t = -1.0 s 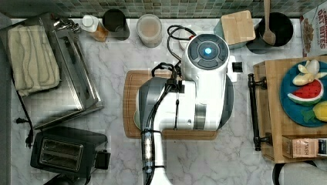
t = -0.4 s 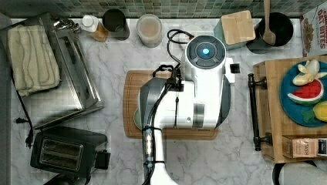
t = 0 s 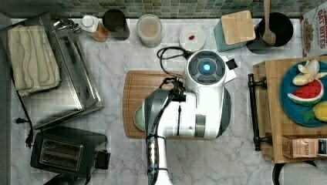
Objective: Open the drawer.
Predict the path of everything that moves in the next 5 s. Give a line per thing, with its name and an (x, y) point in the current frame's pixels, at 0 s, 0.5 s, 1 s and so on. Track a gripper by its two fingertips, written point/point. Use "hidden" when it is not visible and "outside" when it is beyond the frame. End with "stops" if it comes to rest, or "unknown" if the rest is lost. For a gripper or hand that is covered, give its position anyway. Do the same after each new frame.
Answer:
gripper: (210, 94)/(186, 86) (240, 90)/(215, 90) (277, 100)/(251, 98) (275, 96)/(250, 96) (266, 97)/(243, 99) (267, 103)/(245, 105) (263, 104)/(241, 105) (260, 105)/(238, 106) (259, 106)/(237, 107) (258, 109)/(237, 110) (258, 111)/(236, 112)

